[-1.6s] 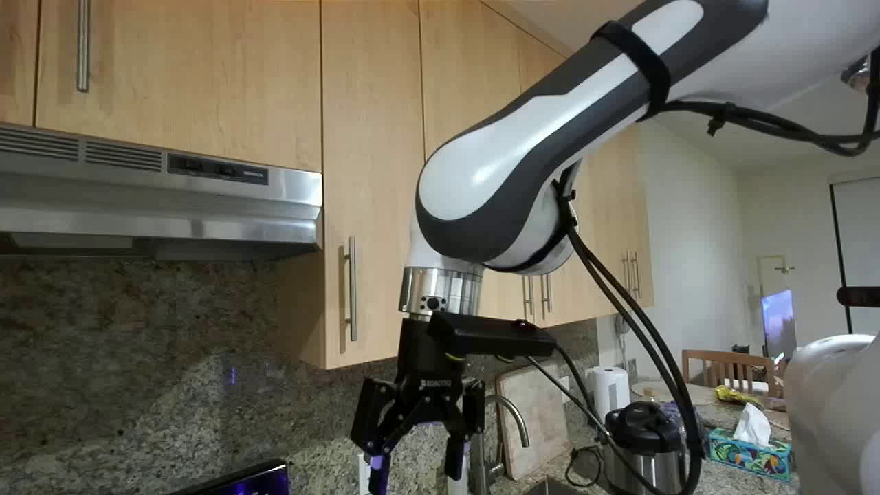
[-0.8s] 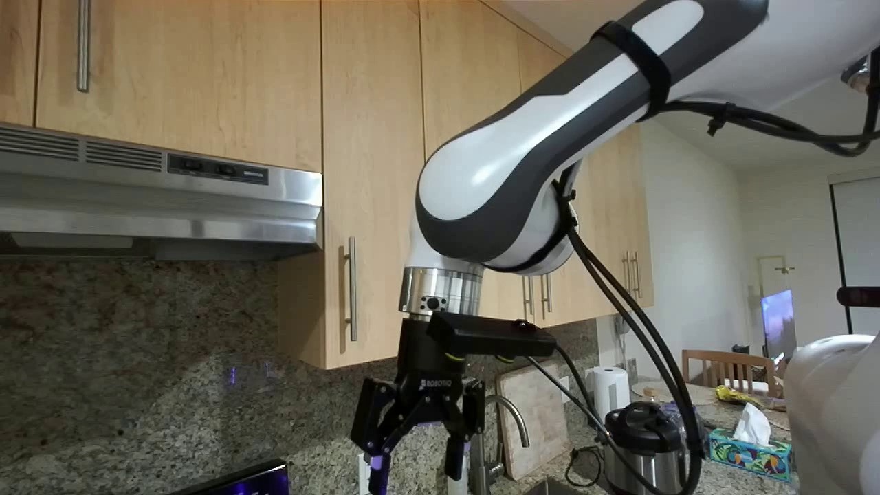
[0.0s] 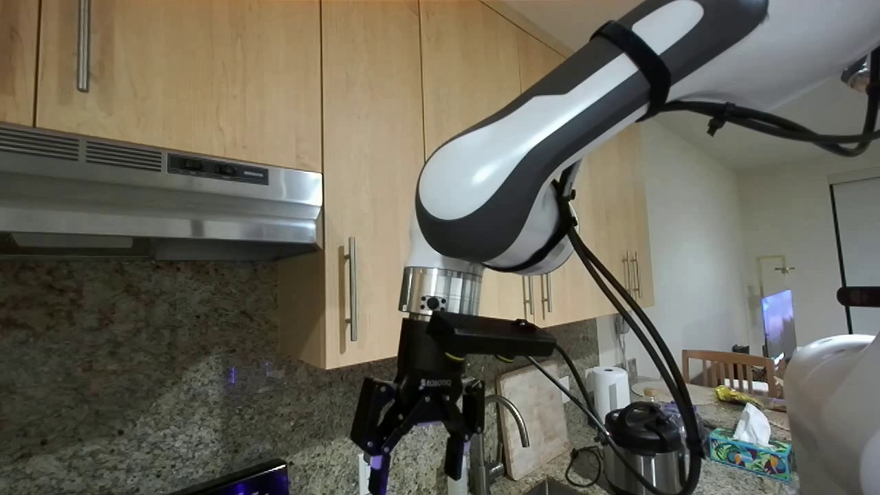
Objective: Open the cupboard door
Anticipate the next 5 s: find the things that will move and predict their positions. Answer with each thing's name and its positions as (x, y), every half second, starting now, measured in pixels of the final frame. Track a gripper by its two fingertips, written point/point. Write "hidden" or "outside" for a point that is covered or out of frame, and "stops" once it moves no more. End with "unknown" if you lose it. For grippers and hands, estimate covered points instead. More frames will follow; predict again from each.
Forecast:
gripper: (450, 476)/(380, 492) (437, 453)/(366, 461) (448, 408)/(383, 409) (466, 351)/(413, 353) (438, 319)/(389, 321) (408, 299)/(357, 304) (397, 300)/(346, 306) (403, 301)/(354, 310) (402, 289)/(358, 301) (386, 299)/(343, 310) (391, 295)/(349, 304)

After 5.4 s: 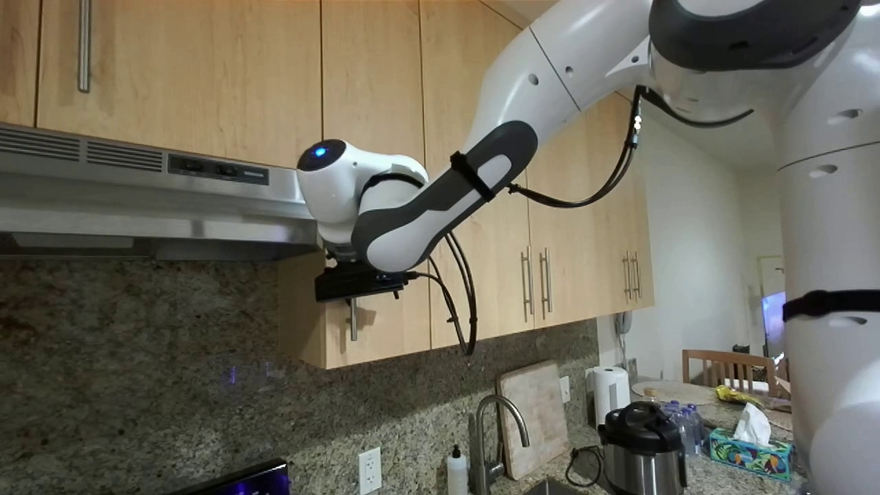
gripper: (395, 295)/(354, 301) (397, 296)/(356, 299) (398, 301)/(357, 297) (400, 303)/(359, 297) (402, 302)/(360, 297) (408, 299)/(364, 298) (464, 296)/(423, 304) (463, 278)/(425, 288) (442, 298)/(403, 311) (416, 296)/(372, 305) (401, 312)/(356, 317)

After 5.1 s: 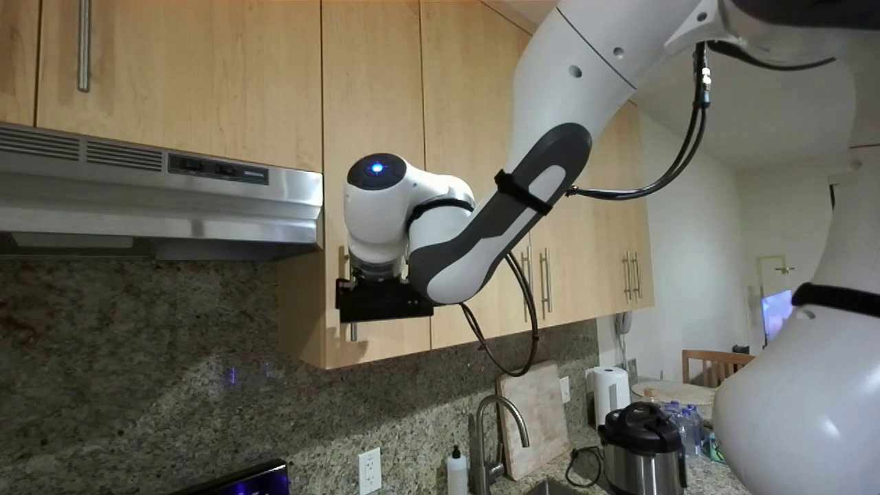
light wooden cupboard door: (374, 179) (374, 179) (374, 179) (374, 179) (375, 179) (376, 179) (379, 179) (382, 180) (386, 181) (395, 182) (406, 184)
gripper: (401, 309)/(357, 313) (392, 301)/(348, 303) (395, 301)/(353, 303) (396, 302)/(355, 304) (397, 304)/(356, 304) (398, 304)/(357, 303) (404, 303)/(362, 303) (409, 305)/(366, 303) (418, 304)/(374, 302) (436, 300)/(393, 301) (459, 295)/(418, 300)

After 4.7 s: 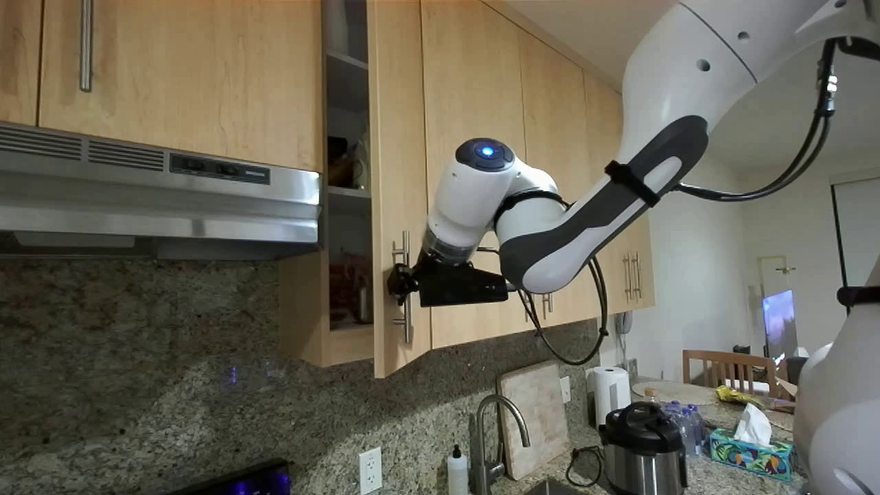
light wooden cupboard door: (399, 183) (409, 184) (422, 184) (433, 184) stops
gripper: (445, 299)/(402, 301) (460, 294)/(420, 300) (470, 291)/(433, 300) (502, 286)/(472, 298) (540, 271)/(514, 283) (555, 268)/(532, 280) (544, 252)/(524, 269) (488, 236)/(469, 253) (445, 231)/(419, 245) (425, 227)/(384, 233) (444, 230)/(399, 234)

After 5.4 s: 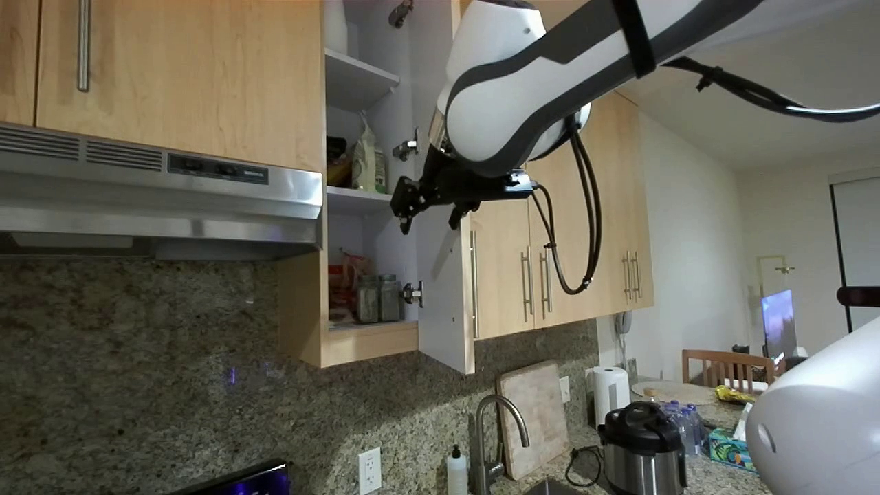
gripper: (451, 227)/(406, 231) (466, 222)/(422, 225) (486, 221)/(444, 222) (495, 236)/(455, 236) (511, 263)/(470, 260) (536, 281)/(493, 275) (538, 288)/(494, 281) (549, 316)/(502, 312) (572, 364)/(523, 368) (574, 381)/(525, 387) (572, 380)/(523, 386)

